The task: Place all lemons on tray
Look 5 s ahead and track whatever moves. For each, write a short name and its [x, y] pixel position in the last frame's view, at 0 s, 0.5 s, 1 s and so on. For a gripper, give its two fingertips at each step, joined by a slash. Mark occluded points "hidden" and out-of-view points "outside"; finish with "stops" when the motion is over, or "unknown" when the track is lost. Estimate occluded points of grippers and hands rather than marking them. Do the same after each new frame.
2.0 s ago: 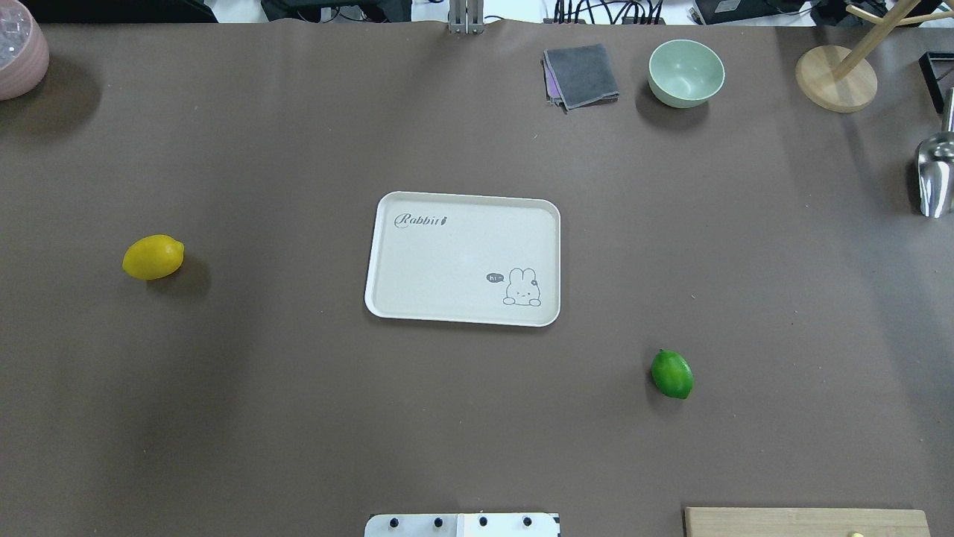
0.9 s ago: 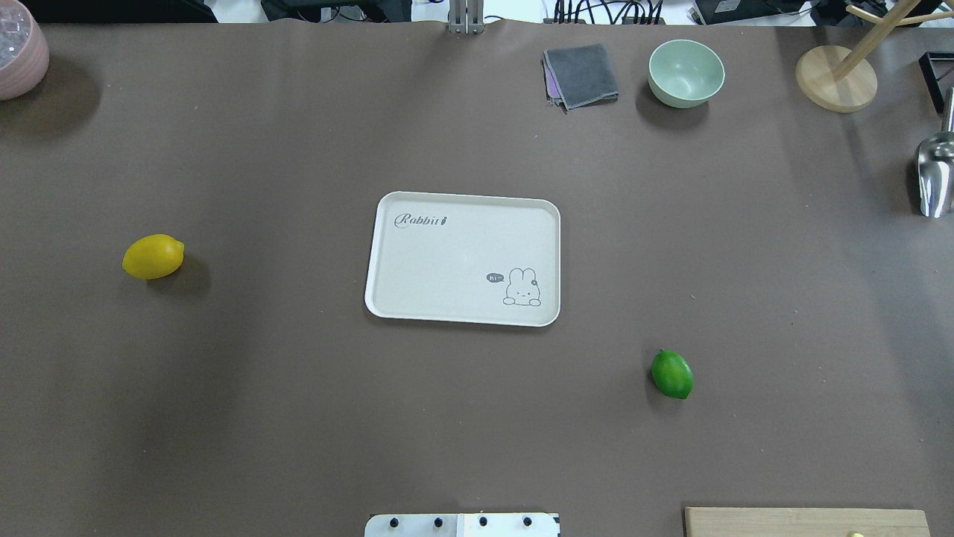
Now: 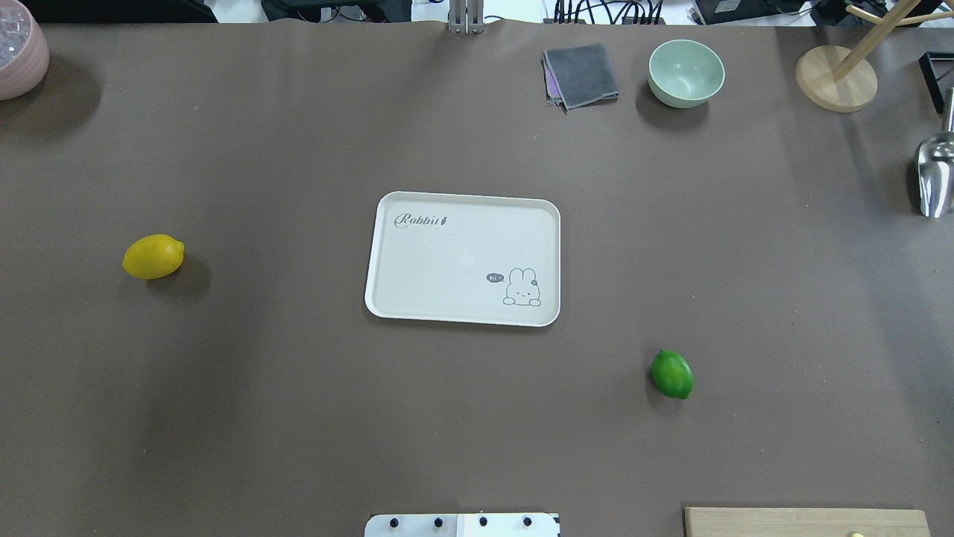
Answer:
yellow lemon: [153, 257] [153, 257] [153, 257] [153, 257] [153, 257] [153, 257] [153, 257] [153, 256] [153, 255] [158, 262] [182, 252]
robot's left gripper: outside outside outside [38, 162]/[68, 200] [109, 176]/[136, 217] [135, 192]/[159, 231] [142, 204]/[166, 243] [149, 218]/[171, 257] [150, 226]/[171, 264] [160, 252]/[178, 273] [190, 243]/[211, 258]
robot's right gripper: outside outside outside [895, 214]/[939, 201] [861, 212]/[901, 193] [818, 214]/[856, 193] [790, 225]/[827, 204] [762, 232]/[800, 212] [747, 236]/[785, 216] [736, 231]/[775, 213] [692, 244]/[733, 224]

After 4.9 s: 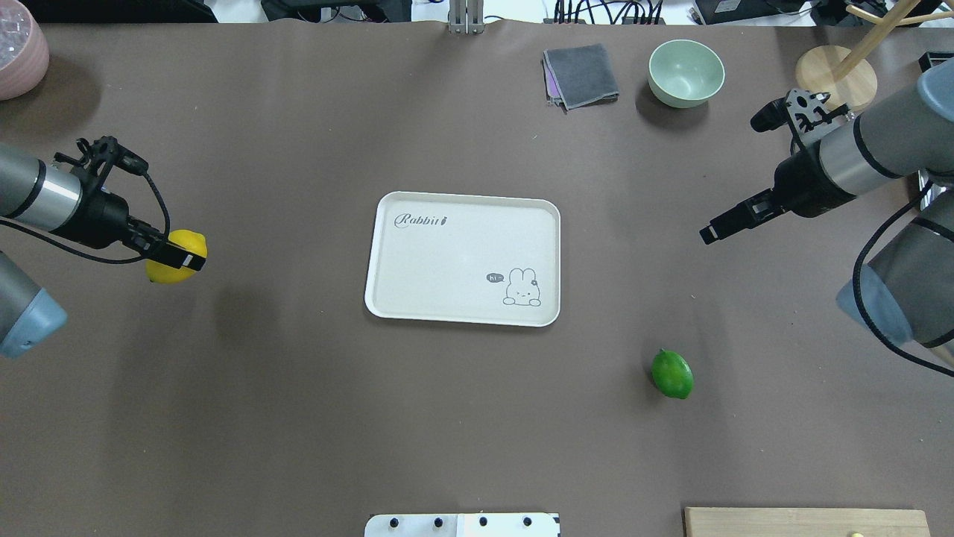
yellow lemon: [176, 257] [202, 237] [268, 190] [299, 182] [331, 196] [361, 209] [374, 208] [405, 219] [422, 243] stops
green lime: [672, 374] [672, 374] [672, 374] [672, 374] [667, 372] [658, 365] [627, 326] [562, 276] [543, 251] [537, 251] [531, 252]
robot's left gripper: [181, 249]/[202, 264] [218, 222]/[242, 232] [267, 186]/[297, 186] [305, 178]/[336, 177] [343, 194]/[376, 195] [352, 203]/[385, 204] [364, 200]/[397, 202] [396, 212]/[430, 214] [409, 234]/[444, 236] [399, 224]/[447, 228] [367, 190]/[414, 193]
robot's right gripper: [705, 237]/[746, 219] [647, 277]/[693, 260] [646, 310]/[695, 298] [644, 366]/[695, 354] [640, 397]/[688, 383] [646, 386]/[676, 378] [613, 348]/[643, 342] [542, 291]/[573, 288] [524, 265]/[556, 263] [503, 248]/[534, 247] [500, 249]/[530, 248]

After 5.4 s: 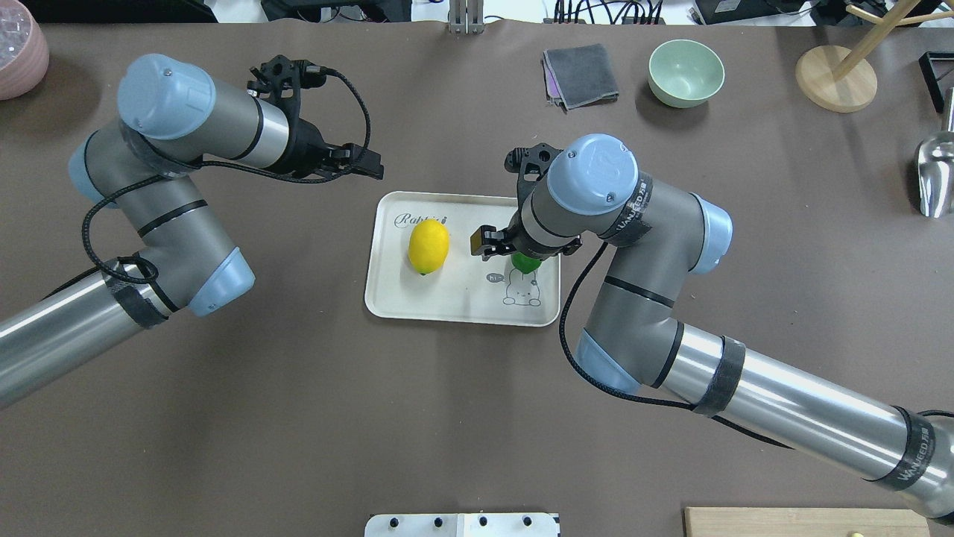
robot's left gripper: [332, 171]/[379, 173] [248, 136]/[296, 140] [33, 122]/[87, 139] outside outside outside outside outside outside outside outside
robot's right gripper: [490, 254]/[538, 253] [521, 199]/[575, 195] [661, 156]/[711, 144] [831, 125]/[881, 106] outside outside outside outside outside stops

